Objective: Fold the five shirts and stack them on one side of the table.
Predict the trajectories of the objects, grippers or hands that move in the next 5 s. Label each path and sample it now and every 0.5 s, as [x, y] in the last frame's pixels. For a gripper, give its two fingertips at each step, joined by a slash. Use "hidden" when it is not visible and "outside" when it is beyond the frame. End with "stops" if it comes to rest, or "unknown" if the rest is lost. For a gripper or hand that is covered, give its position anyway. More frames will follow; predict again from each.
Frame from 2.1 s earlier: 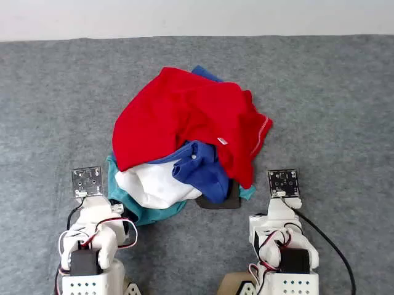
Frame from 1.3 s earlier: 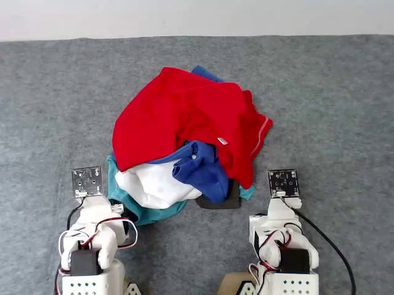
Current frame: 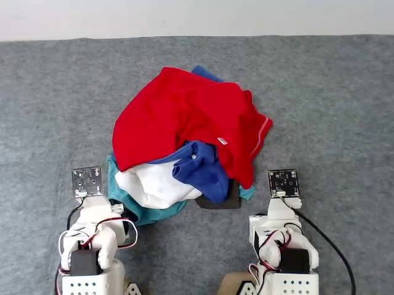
red shirt: [189, 122] [189, 122] [189, 122] [189, 122] [189, 122] [189, 122] [189, 123] [188, 126] [141, 135] [81, 146] [21, 156]
royal blue shirt: [190, 144] [190, 144] [190, 144] [190, 144] [190, 144] [190, 144] [190, 145] [186, 145] [147, 139] [100, 133] [52, 126]
white shirt: [161, 172] [161, 172] [161, 172] [161, 172] [161, 172] [161, 172] [161, 172] [158, 172] [140, 164] [119, 154] [98, 144]
left gripper: [111, 212]/[115, 214] [110, 207]/[115, 208] [109, 179]/[119, 178] [122, 151]/[141, 154] [145, 150]/[162, 165] [168, 149]/[183, 177] [171, 153]/[185, 178] [165, 162]/[171, 172] outside outside outside

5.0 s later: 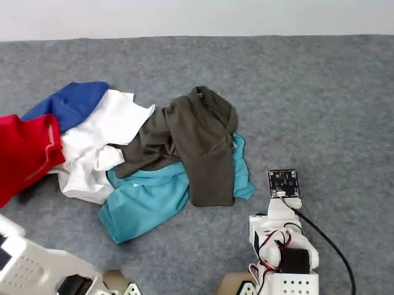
red shirt: [21, 156] [22, 160] [21, 162] [18, 166] [5, 187] [5, 187] hidden hidden hidden hidden hidden
royal blue shirt: [52, 126] [39, 155] [35, 163] [31, 165] [14, 169] [6, 191] [6, 194] stops
white shirt: [98, 144] [98, 144] [98, 144] [87, 143] [28, 138] [15, 151] [15, 153] stops
dark olive shirt: [186, 143] [186, 143] [186, 143] [186, 143] [186, 143] [186, 143] [186, 143] [186, 143] [186, 143] [175, 133] [71, 93]
left gripper: outside outside [82, 130]/[108, 140] [77, 149]/[88, 155] [0, 154]/[0, 157] outside outside [142, 123]/[168, 135] [164, 139]/[188, 151] [151, 125]/[155, 128] [31, 89]/[35, 92]

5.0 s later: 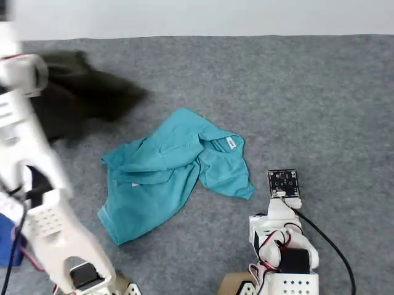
dark olive shirt: [71, 93] [20, 127] [28, 139] stops
left gripper: [31, 89]/[35, 92] outside outside outside outside [22, 174]/[27, 174] [23, 181]/[28, 181] [23, 187]/[29, 187] stops
right gripper: [270, 220]/[265, 221] [270, 220]/[265, 221] [270, 220]/[265, 221] [270, 220]/[265, 221] [269, 218]/[264, 219] [266, 204]/[259, 205] [252, 186]/[244, 192] [237, 171]/[228, 179] [215, 163]/[209, 170] [194, 156]/[190, 160] [191, 133]/[188, 136]

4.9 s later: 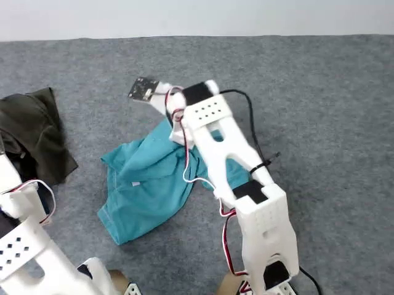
teal shirt: [169, 172] [170, 171] [177, 173] [191, 173] [193, 174] [193, 174] [193, 174] [193, 174] [194, 174] [197, 174] [198, 173]
left gripper: [23, 187]/[29, 187] [23, 187]/[29, 187] [23, 187]/[29, 187] [25, 186]/[30, 186] [39, 184]/[45, 184] [40, 185]/[45, 185] [41, 185]/[47, 185] [42, 186]/[47, 186] [46, 184]/[52, 184] [91, 187]/[99, 192] [130, 188]/[142, 198]
right gripper: [188, 135]/[185, 139] [206, 123]/[203, 127] [267, 141]/[264, 145] [295, 138]/[291, 144] [286, 146]/[279, 160] [254, 184]/[249, 196] [243, 182]/[239, 189] [248, 176]/[245, 180] [277, 157]/[274, 161] [299, 155]/[295, 160] [306, 159]/[303, 163]

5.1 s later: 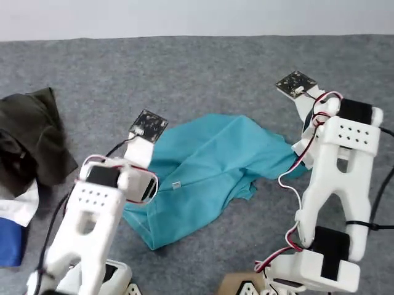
teal shirt: [198, 173] [198, 173] [198, 173] [196, 170] [186, 157] [182, 159] [180, 162] stops
left gripper: [134, 187]/[148, 198] [146, 189]/[162, 200] [149, 193]/[162, 203] [146, 182]/[150, 186] [118, 136]/[122, 140] [106, 143]/[110, 146] [101, 165]/[105, 168] stops
right gripper: [306, 159]/[303, 163] [305, 160]/[302, 165] [305, 162]/[302, 166] [310, 156]/[306, 160] [319, 136]/[313, 143] [282, 154]/[273, 167] [254, 174]/[247, 191] [242, 169]/[236, 190] [240, 171]/[234, 192] [239, 170]/[233, 192] [234, 175]/[229, 196]

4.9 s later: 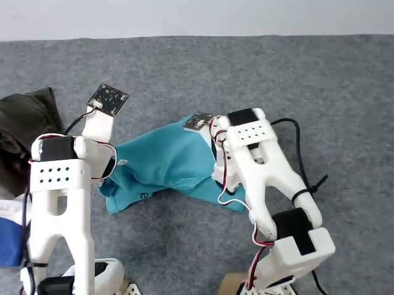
teal shirt: [180, 163] [180, 163] [180, 163] [181, 163] [183, 162] [186, 160] [196, 147] [204, 139] [210, 142] [208, 157] [200, 176]
left gripper: [102, 167]/[106, 169] [102, 167]/[106, 169] [102, 167]/[106, 169] [102, 166]/[107, 169] [104, 166]/[109, 169] [106, 166]/[111, 168] [85, 121]/[90, 123] [52, 103]/[59, 107] [33, 101]/[42, 109] [63, 123]/[69, 129] [89, 135]/[95, 140]
right gripper: [235, 172]/[230, 194] [234, 179]/[230, 198] [235, 182]/[232, 200] [240, 177]/[238, 192] [254, 157]/[251, 166] [268, 136]/[265, 141] [304, 106]/[299, 109] [356, 86]/[350, 89] [386, 82]/[380, 86] [352, 96]/[346, 103] [298, 117]/[293, 121]

